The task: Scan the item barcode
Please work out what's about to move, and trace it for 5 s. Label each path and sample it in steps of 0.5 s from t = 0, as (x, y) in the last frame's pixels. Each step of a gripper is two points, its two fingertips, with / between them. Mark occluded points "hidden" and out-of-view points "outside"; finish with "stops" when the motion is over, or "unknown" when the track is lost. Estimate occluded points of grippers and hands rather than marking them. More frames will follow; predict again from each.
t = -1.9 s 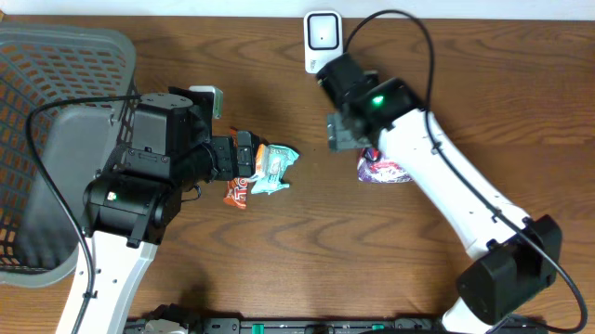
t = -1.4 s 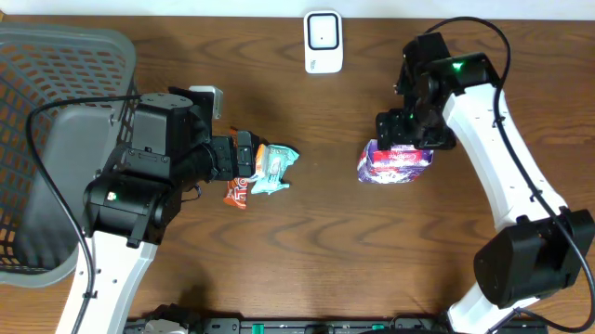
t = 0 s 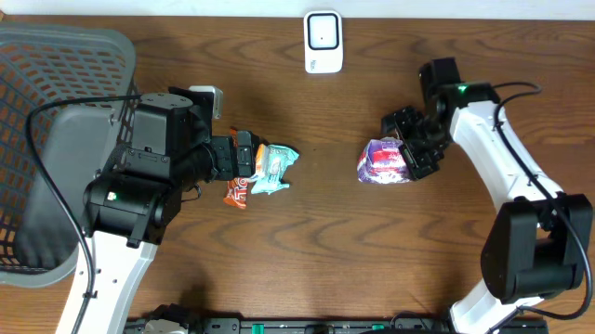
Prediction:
purple and red soft pack: (394, 161) (364, 115) (344, 84) (339, 65) (344, 49) (366, 36) (413, 53) (445, 65) (427, 44) stops
right gripper: (384, 128)/(411, 176) (361, 103)/(381, 110) (344, 85)/(360, 69) (338, 70)/(355, 56) (343, 55)/(360, 42) (368, 38)/(382, 26) (413, 49)/(424, 40) (435, 55)/(446, 49) (446, 25)/(462, 45) (357, 87)/(373, 97) (291, 161)/(301, 148)

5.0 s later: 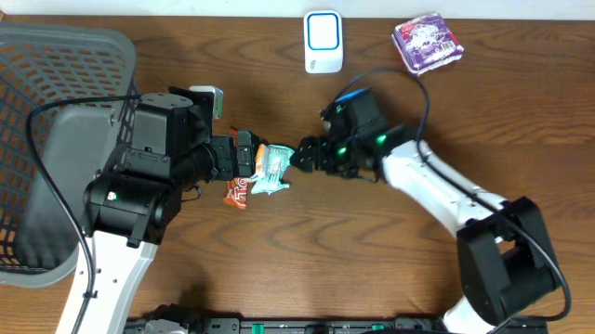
teal packet: (274, 169) (274, 169) (306, 168) (333, 168) (338, 169) (343, 170) (357, 170) (374, 167) (392, 163) (403, 161) (403, 161)
right gripper: (291, 161)/(301, 148) (274, 164)/(284, 153) (305, 162)/(312, 150) (342, 158)/(348, 149) (342, 160)/(350, 150) (333, 169)/(340, 153) (341, 171)/(350, 158) (338, 164)/(358, 153) (335, 158)/(367, 148) (348, 161)/(385, 147) (369, 180)/(400, 151)

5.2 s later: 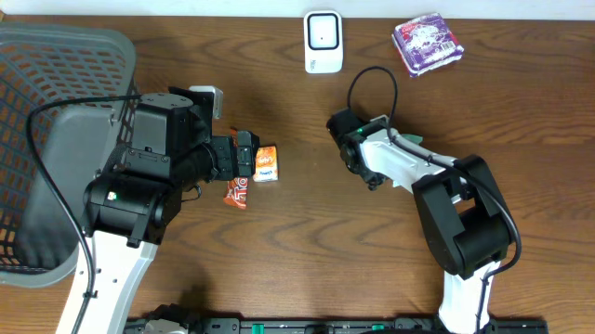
teal packet: (403, 161) (394, 153) (334, 138) (336, 158) (343, 179) (346, 189) (346, 191) hidden (322, 20) stops
right gripper: (374, 187)/(402, 153) (382, 160)/(401, 155) (329, 144)/(333, 138) (333, 162)/(337, 157) (338, 186)/(342, 180) (341, 196)/(345, 190) (337, 164)/(343, 158) (326, 85)/(338, 79) (313, 38)/(327, 32) stops

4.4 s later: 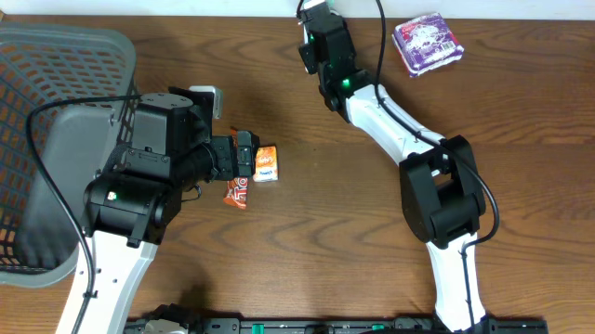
teal packet: (321, 20) (324, 21) (326, 22) (329, 23) (373, 46) (416, 69) (451, 87) stops
small orange pack: (265, 163) (265, 163) (265, 163) (265, 163) (265, 163) (265, 163) (265, 163) (265, 163) (265, 163) (265, 164) (282, 158)
right gripper: (311, 35)/(325, 29) (315, 36)/(328, 29) (318, 36)/(332, 30) (321, 37)/(335, 31) (355, 53)/(381, 48) (388, 69)/(428, 65) (401, 88)/(446, 84) (326, 121)/(349, 109) (274, 150)/(284, 135) (264, 167)/(273, 153) (281, 164)/(287, 148)

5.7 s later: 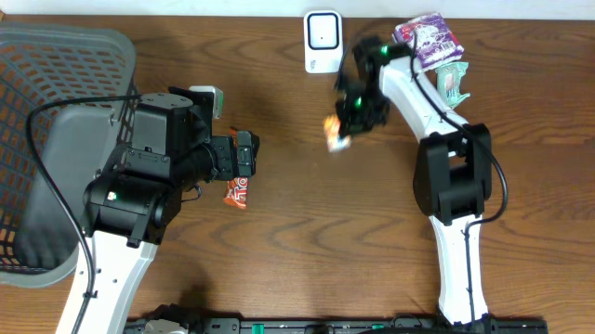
small orange pack: (337, 133) (325, 25) hidden hidden hidden hidden (490, 83) stops
red snack bar: (238, 168) (238, 168) (238, 168) (238, 168) (238, 168) (238, 168) (238, 168) (237, 168) (236, 167) (274, 138) (313, 55)
right gripper: (339, 136)/(341, 122) (323, 32)/(334, 25) (370, 29)/(388, 25) (434, 51)/(456, 49) (390, 76)/(411, 70) (320, 102)/(338, 91) (250, 128)/(266, 112) (236, 143)/(250, 133) (236, 157)/(249, 154) (273, 130)/(280, 121) (308, 58)/(318, 52)

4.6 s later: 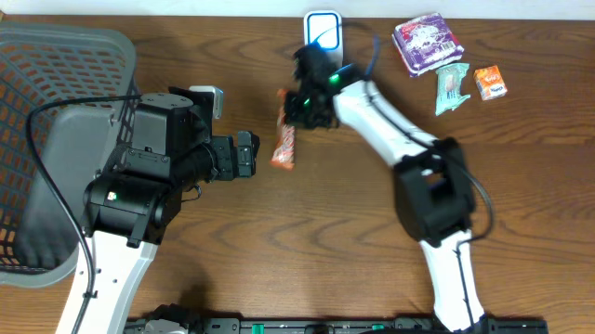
red snack bar: (285, 129) (320, 36) (378, 50) (434, 71) (467, 86) stops
right gripper: (284, 121)/(290, 109) (314, 42)/(325, 37) (370, 50)/(384, 47) (419, 65)/(452, 67) (464, 63)/(513, 83) (455, 147)/(502, 163) (447, 232)/(490, 242) (436, 286)/(479, 291) (440, 232)/(507, 230) (463, 211)/(535, 209) (445, 200)/(509, 197)

